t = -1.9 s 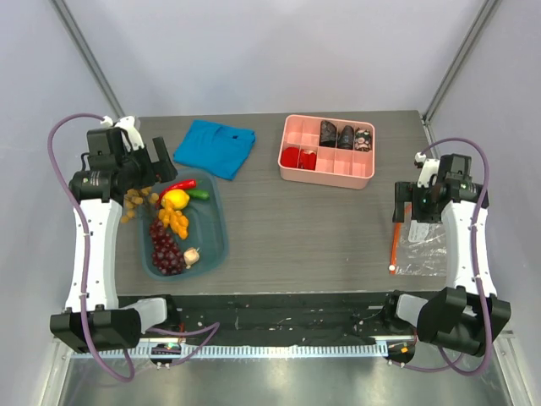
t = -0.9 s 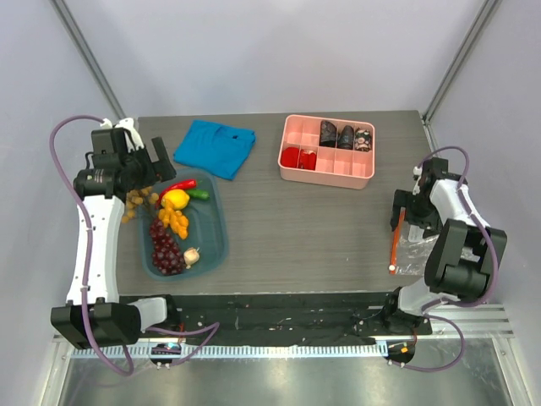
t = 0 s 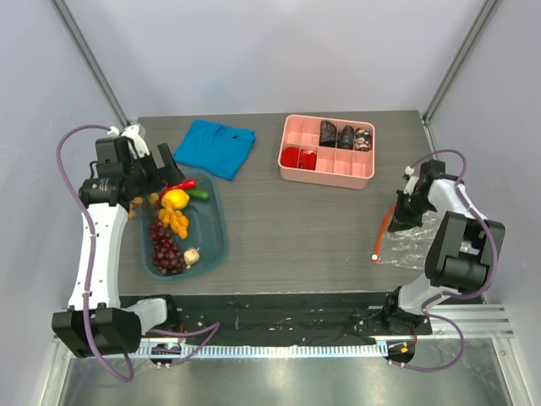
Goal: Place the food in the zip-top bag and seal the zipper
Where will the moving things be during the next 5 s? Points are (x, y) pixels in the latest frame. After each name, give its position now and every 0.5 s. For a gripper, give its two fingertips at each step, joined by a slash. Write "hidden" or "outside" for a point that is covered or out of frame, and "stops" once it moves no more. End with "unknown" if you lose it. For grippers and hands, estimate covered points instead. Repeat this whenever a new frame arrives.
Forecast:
clear zip-top bag with orange zipper: (416, 237) (416, 237) (415, 237) (410, 236) (393, 221) (364, 212) (345, 208) (340, 210) (335, 218) (329, 204) (323, 210)
left gripper: (163, 188)/(183, 180) (175, 187)/(201, 179) (176, 186)/(202, 178) (172, 189)/(199, 181) (185, 188)/(210, 180) (261, 206)/(279, 201) (311, 214)/(322, 209) (320, 208)/(326, 204) (314, 210)/(318, 207) (290, 206)/(293, 202) (273, 215)/(290, 212)
right gripper: (388, 229)/(391, 232) (382, 192)/(388, 195) (381, 217)/(409, 225) (378, 221)/(388, 225) (362, 198)/(365, 202) (340, 194)/(342, 197) (327, 192)/(329, 195) (328, 195)/(331, 198) (330, 204)/(333, 207) (341, 196)/(344, 199) (341, 204)/(344, 208)

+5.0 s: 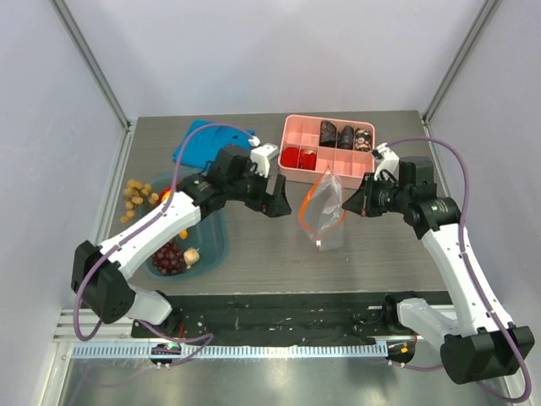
clear zip-top bag with orange zipper: (323, 210) (320, 214) (333, 220) (335, 221) (336, 221) (316, 213) (280, 201) (277, 204) (276, 207) (274, 203) (278, 202)
dark red grape bunch: (167, 250) (167, 250) (167, 250) (166, 250) (175, 247) (177, 217) (201, 171) (257, 158) (278, 164) (272, 186) (278, 206)
white garlic bulb: (192, 256) (192, 256) (192, 256) (190, 257) (203, 251) stops
left gripper: (272, 216)/(290, 212) (151, 183)/(176, 177) (141, 233)/(170, 235) (142, 237)/(172, 236) (162, 234)/(169, 232) (164, 215)/(169, 212) (191, 175)/(196, 170) (246, 158)/(251, 154) (270, 164)/(274, 160) (261, 184)/(267, 180) (241, 184)/(262, 183)
right gripper: (341, 205)/(344, 208) (322, 203)/(325, 206) (317, 205)/(320, 208) (317, 205)/(320, 209) (317, 204)/(320, 207) (308, 194)/(311, 198) (295, 191)/(297, 194) (293, 197)/(296, 200) (292, 192)/(294, 195) stops

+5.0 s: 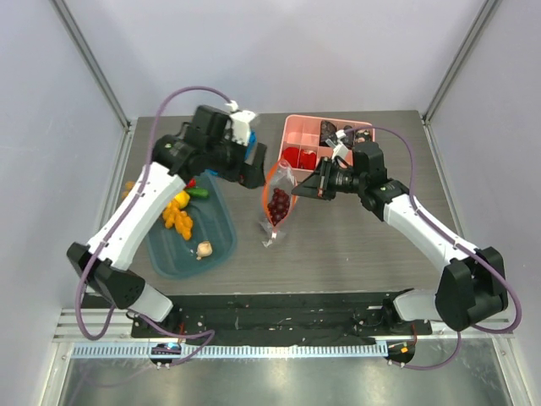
tan longan bunch on stems: (141, 203) (141, 203) (141, 203) (141, 203) (142, 201) (142, 179) (203, 146) (250, 142) (270, 164) (282, 191) (276, 196)
orange ginger root: (178, 220) (178, 220) (178, 220) (178, 220) (178, 221) (174, 235) stops
left gripper: (241, 184)/(262, 184) (172, 190)/(198, 188) (146, 194)/(168, 189) (134, 194)/(151, 188) (138, 191)/(144, 185) (133, 170)/(139, 165) (199, 138)/(204, 132) (250, 132)/(254, 127) (269, 162)/(273, 157) (278, 201)/(283, 196) (267, 207)/(272, 203)

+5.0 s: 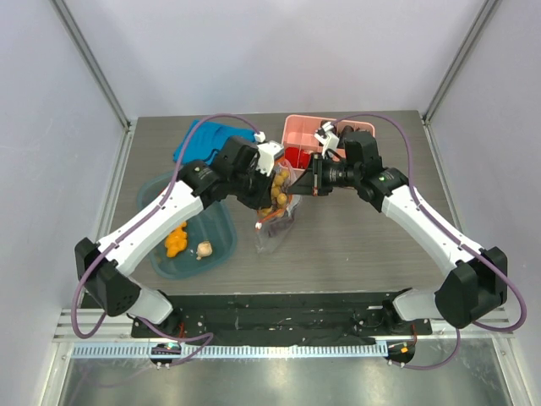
tan longan bunch on stems: (276, 196) (276, 202) (272, 206) (272, 206) (274, 202) stops
yellow lemon: hidden hidden hidden (175, 200) (175, 200) (175, 200) (176, 205) (179, 181) (252, 144) (274, 187) (269, 232)
left gripper: (267, 207)/(272, 203) (263, 212)/(268, 208) (263, 210)/(269, 207) (247, 198)/(267, 202) (181, 191)/(205, 192) (165, 192)/(187, 199) (169, 202)/(185, 212) (171, 186)/(184, 190) (242, 165)/(257, 159) (264, 190)/(284, 193) (203, 184)/(229, 185)

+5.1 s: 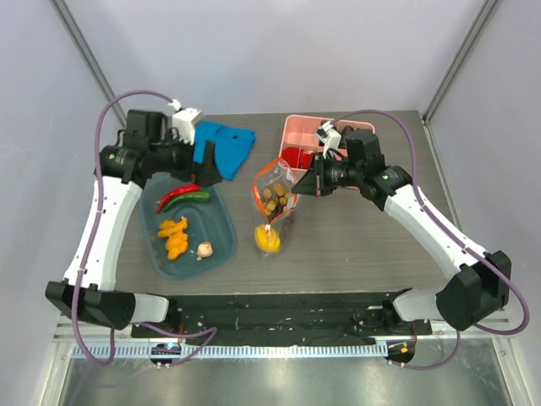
yellow lemon: (268, 239) (268, 239) (268, 239) (268, 239) (268, 239) (268, 239) (271, 241) (278, 245) (282, 248) stops
orange ginger root: (174, 238) (174, 238) (175, 237) (179, 236) (182, 206) (241, 144) (284, 182) (285, 209) (285, 225) stops
left gripper: (191, 182)/(217, 182) (164, 216)/(196, 218) (154, 234)/(189, 236) (164, 234)/(191, 235) (171, 208)/(192, 209) (234, 171)/(251, 161) (247, 182)/(265, 175) (210, 185)/(231, 183) (185, 187)/(206, 191) (179, 187)/(195, 196) (178, 189)/(190, 200)

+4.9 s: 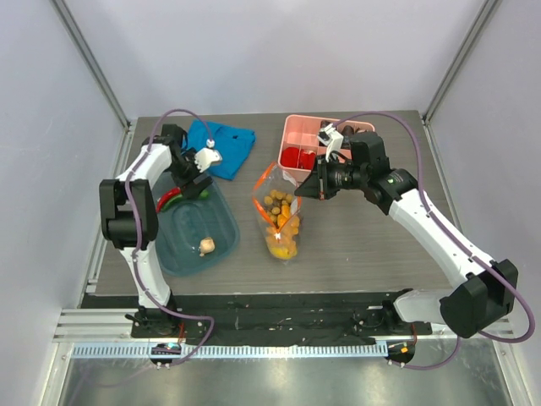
green chili pepper: (186, 198) (186, 203) (188, 209) (191, 216) (190, 217) (201, 169) (257, 150) (284, 187) (286, 210) (290, 215) (290, 215)
left gripper: (178, 188)/(190, 199) (182, 195)/(191, 203) (183, 197)/(192, 204) (182, 194)/(192, 201) (186, 204)/(195, 208) (199, 167)/(208, 166) (254, 155)/(264, 149) (283, 192)/(292, 186) (236, 183)/(254, 177) (180, 176)/(202, 180) (174, 188)/(189, 197)

